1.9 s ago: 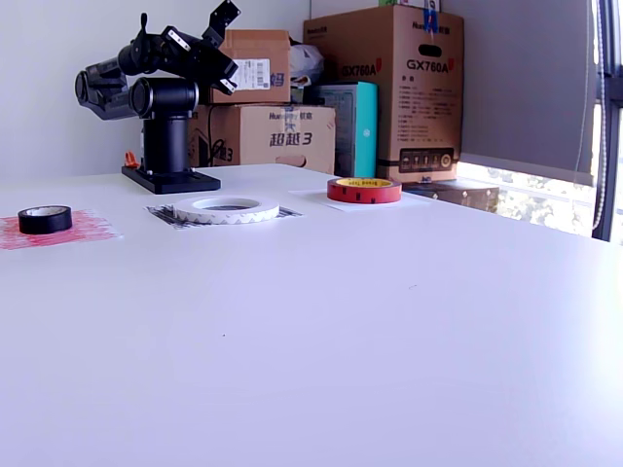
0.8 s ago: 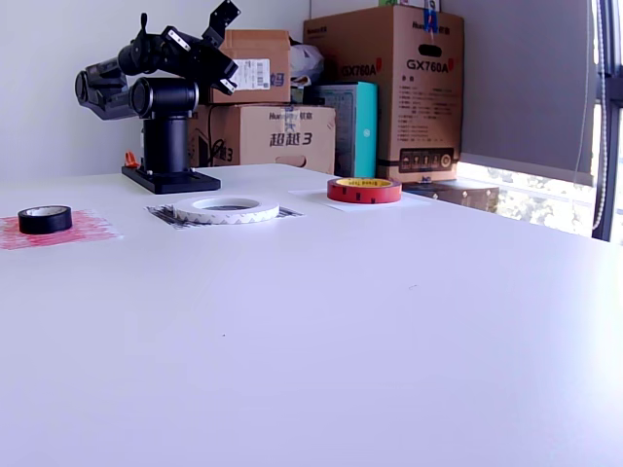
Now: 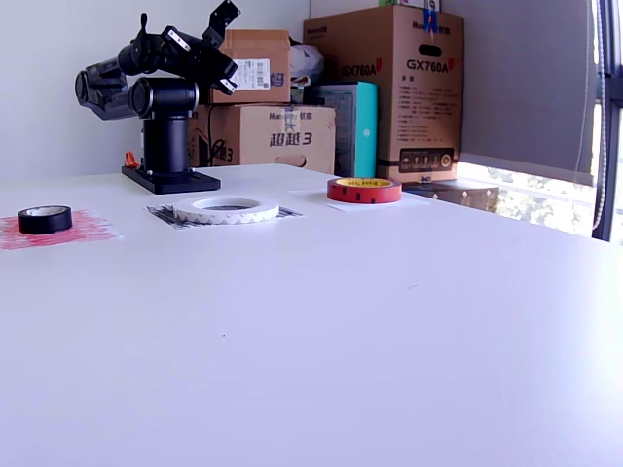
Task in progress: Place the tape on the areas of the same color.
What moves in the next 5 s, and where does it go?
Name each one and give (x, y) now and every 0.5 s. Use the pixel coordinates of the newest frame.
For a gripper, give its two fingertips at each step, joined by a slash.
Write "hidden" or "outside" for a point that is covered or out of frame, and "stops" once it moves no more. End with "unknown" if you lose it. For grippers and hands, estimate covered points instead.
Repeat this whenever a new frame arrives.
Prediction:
black robot gripper: (230, 94)/(235, 88) (230, 94)/(235, 88) (230, 94)/(235, 88) (231, 87)/(237, 80) (233, 79)/(238, 72) outside outside outside (354, 31)/(364, 26) (337, 84)/(345, 81) (327, 124)/(335, 121)

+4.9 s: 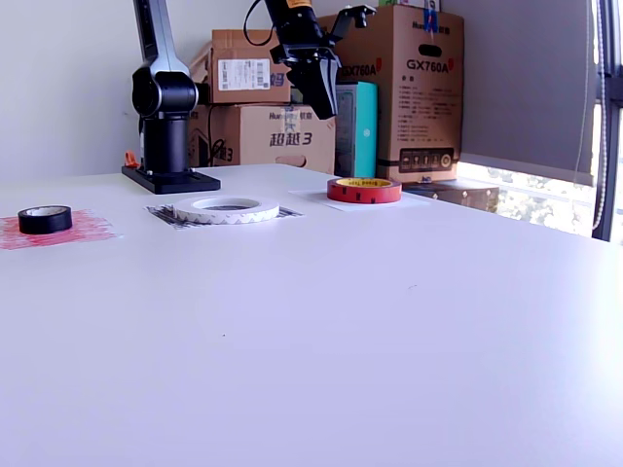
red tape roll: (364, 191) (364, 191) (364, 191) (364, 191) (364, 191) (364, 191) (363, 190) (360, 189) (365, 182) (388, 133) (370, 150)
black robot gripper: (326, 119)/(334, 116) (331, 144)/(339, 142) (336, 166)/(345, 164) (338, 177)/(350, 174) (336, 180)/(350, 177) (333, 182)/(349, 179) (333, 186)/(347, 183) (334, 191)/(347, 188) (341, 187)/(353, 185) (356, 140)/(370, 136) (320, 159)/(339, 156)

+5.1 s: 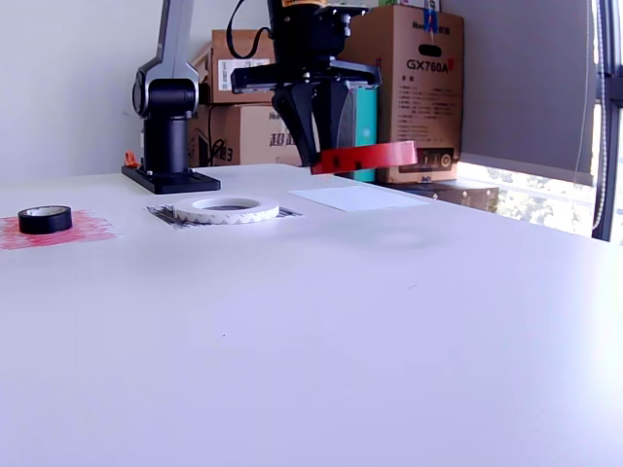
red tape roll: (364, 158) (320, 187) (286, 202) (276, 234) stops
black robot gripper: (311, 166)/(330, 163) (263, 193)/(283, 191) (226, 207)/(246, 205) (217, 209)/(246, 208) (216, 214)/(253, 213) (282, 176)/(313, 175) (229, 162)/(257, 162) (188, 166)/(214, 166) (176, 185)/(200, 184) (171, 194)/(196, 193) (168, 199)/(193, 198)

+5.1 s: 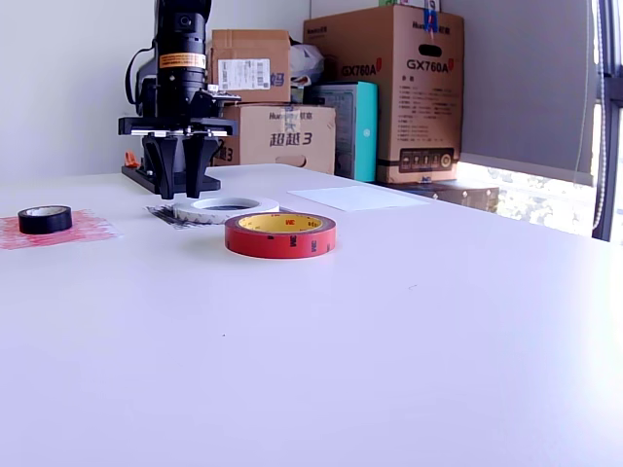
black robot gripper: (167, 199)/(193, 198) (167, 203)/(193, 202) (168, 205)/(193, 204) (169, 203)/(194, 202) (170, 191)/(195, 190) (162, 189)/(187, 188) (161, 189)/(187, 188) (162, 191)/(202, 190) (161, 206)/(204, 204) (163, 210)/(202, 208) (166, 210)/(200, 208)

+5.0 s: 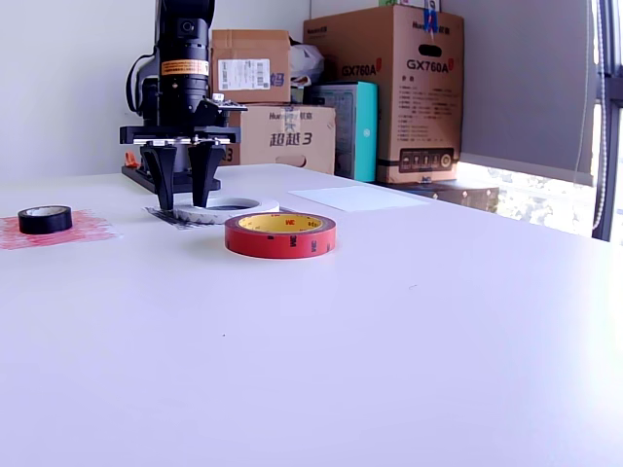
white tape roll: (226, 209) (225, 209) (224, 201) (268, 166) (359, 132) (363, 147) (361, 167) (358, 185) (361, 187) stops
black robot gripper: (166, 210)/(200, 208) (169, 220)/(199, 217) (174, 211)/(196, 208) (220, 172)/(240, 170) (330, 138)/(344, 134) (338, 154)/(351, 150) (339, 175)/(351, 171) (338, 193)/(351, 189) (342, 196)/(354, 192) stops

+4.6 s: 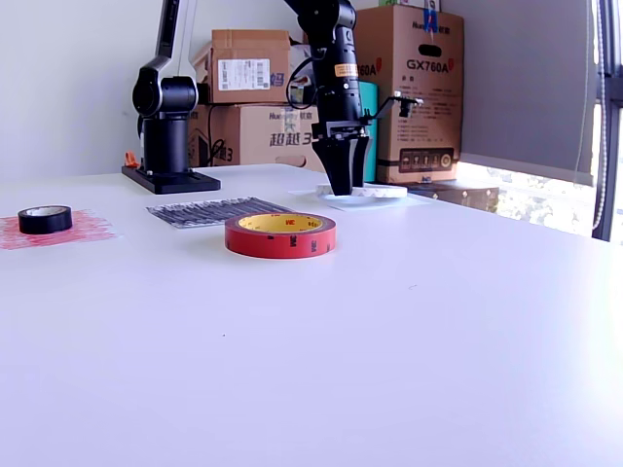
black robot gripper: (343, 196)/(357, 192) (343, 194)/(358, 190) (344, 192)/(358, 188) (343, 193)/(355, 189) (341, 190)/(353, 186) (341, 181)/(353, 177) (341, 171)/(353, 168) (316, 160)/(339, 159) (292, 149)/(325, 150) (195, 162)/(243, 164) (111, 173)/(165, 176)

